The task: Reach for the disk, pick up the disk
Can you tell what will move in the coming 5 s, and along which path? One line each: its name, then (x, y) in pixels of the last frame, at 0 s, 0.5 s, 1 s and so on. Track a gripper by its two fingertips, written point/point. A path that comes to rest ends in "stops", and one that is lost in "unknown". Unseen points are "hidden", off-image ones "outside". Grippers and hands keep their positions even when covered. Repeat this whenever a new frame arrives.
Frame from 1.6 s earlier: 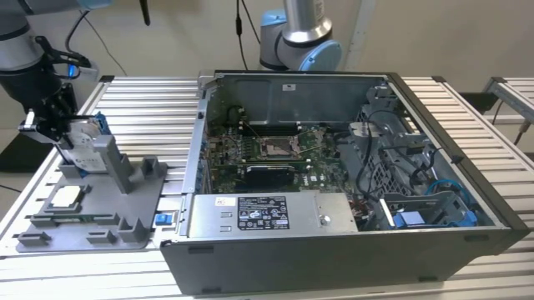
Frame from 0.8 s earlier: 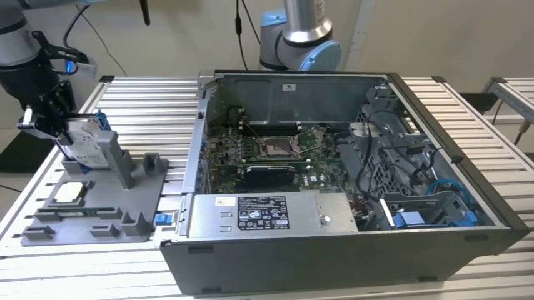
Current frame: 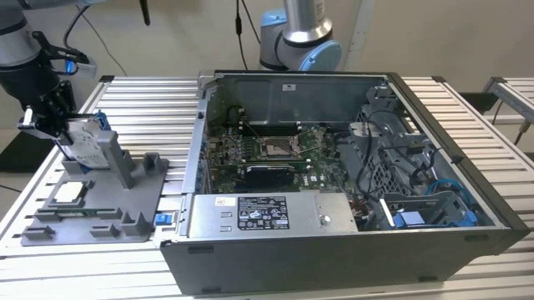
hard disk in blue caddy: (85, 142) (83, 139) (82, 136) (80, 133) (78, 130) (76, 125) (74, 121) (72, 118) (70, 115) (68, 111) (66, 107)
gripper: (72, 141)/(72, 141) (71, 138)/(71, 138) (68, 134)/(68, 134) (66, 131)/(66, 131) (63, 127)/(63, 127) (61, 123)/(61, 123) (58, 119)/(58, 119) (56, 116)/(56, 116) (54, 112)/(54, 112) (52, 109)/(52, 109) (49, 105)/(49, 105)

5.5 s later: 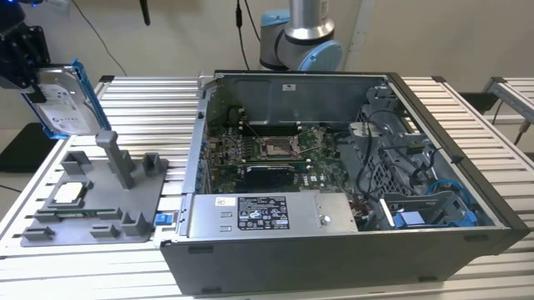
hard disk in blue caddy: (63, 102) (61, 96) (58, 91) (56, 86) (53, 81) (50, 76) (48, 71) (45, 66) (42, 61) (40, 55) (37, 50)
gripper: (46, 99)/(46, 99) (42, 93)/(42, 93) (38, 87)/(38, 87) (35, 82)/(35, 82) (32, 77)/(32, 77) (29, 72)/(29, 72) (26, 67)/(26, 67) (23, 62)/(23, 62) (20, 57)/(20, 57) (16, 52)/(16, 52) (13, 46)/(13, 46)

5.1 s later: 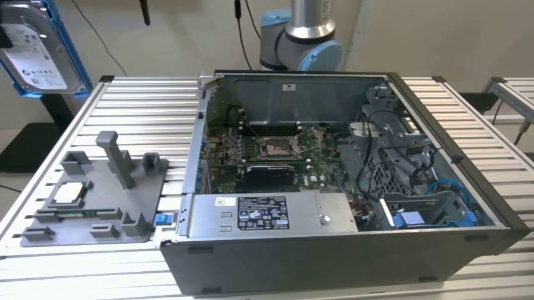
hard disk in blue caddy: (37, 49) (34, 44) (30, 38) (27, 33) (25, 29) (23, 24) (21, 20) (19, 17) (17, 13) (14, 9) (11, 4)
gripper: (12, 45)/(12, 45) (9, 40)/(9, 40) (6, 35)/(6, 35) (2, 29)/(2, 29) outside outside outside outside outside outside outside

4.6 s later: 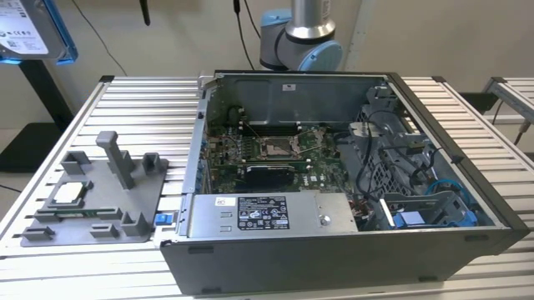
hard disk in blue caddy: (13, 8) (11, 3) (10, 2) (11, 2) (19, 2) (29, 3) (41, 4) (57, 5) (67, 5) (76, 5) (82, 5)

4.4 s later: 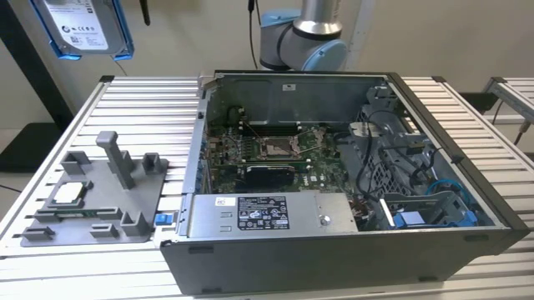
hard disk in blue caddy: (74, 5) (81, 5) (87, 5) (93, 6) (100, 6) (110, 6) (120, 6) (131, 6) (141, 7) (152, 7) (163, 7)

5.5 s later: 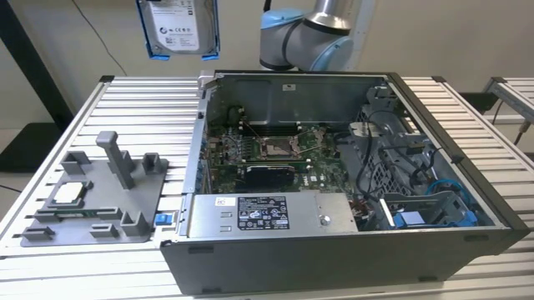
hard disk in blue caddy: (175, 7) (183, 7) (191, 7) (202, 7) (214, 8) (226, 8) (239, 9) (254, 9) (270, 10) (282, 10) (290, 11)
gripper: outside outside outside outside outside outside (223, 0)/(223, 0) (237, 1)/(237, 1) (249, 2)/(249, 2) (263, 3)/(263, 3) (276, 4)/(276, 4)

